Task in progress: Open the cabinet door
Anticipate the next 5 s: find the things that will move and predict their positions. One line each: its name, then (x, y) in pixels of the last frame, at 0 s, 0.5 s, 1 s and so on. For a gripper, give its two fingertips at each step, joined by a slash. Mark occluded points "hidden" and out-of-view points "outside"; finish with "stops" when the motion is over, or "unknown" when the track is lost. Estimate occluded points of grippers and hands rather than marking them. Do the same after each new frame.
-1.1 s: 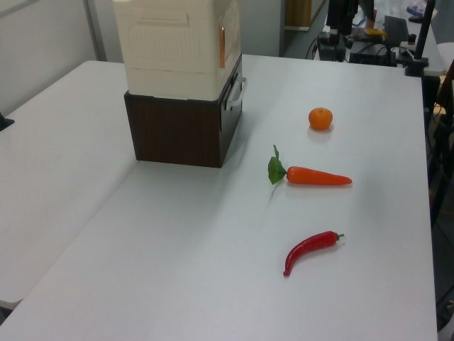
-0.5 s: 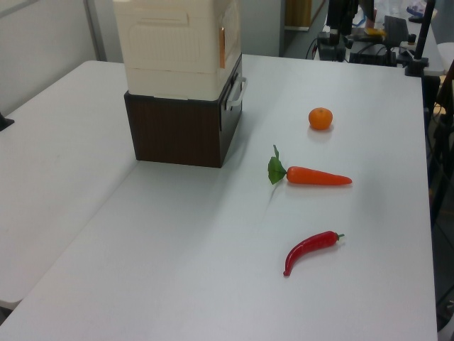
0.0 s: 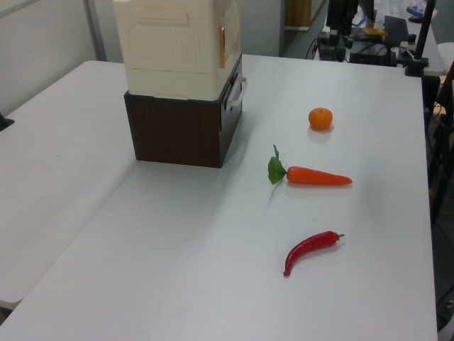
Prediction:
cream cabinet door with orange handle: (229, 35) (229, 35) (229, 35) (229, 35) (229, 35) (228, 35) (227, 34) (227, 34) (231, 34) (249, 33) (265, 30)
gripper: (346, 35)/(334, 45) (346, 35)/(335, 44) (342, 37)/(332, 45) (306, 49)/(295, 55) (263, 38)/(250, 45) (230, 47)/(217, 54) (220, 50)/(217, 52) (221, 50)/(217, 51) (228, 51)/(225, 53) (265, 50)/(263, 52) (330, 32)/(319, 41)

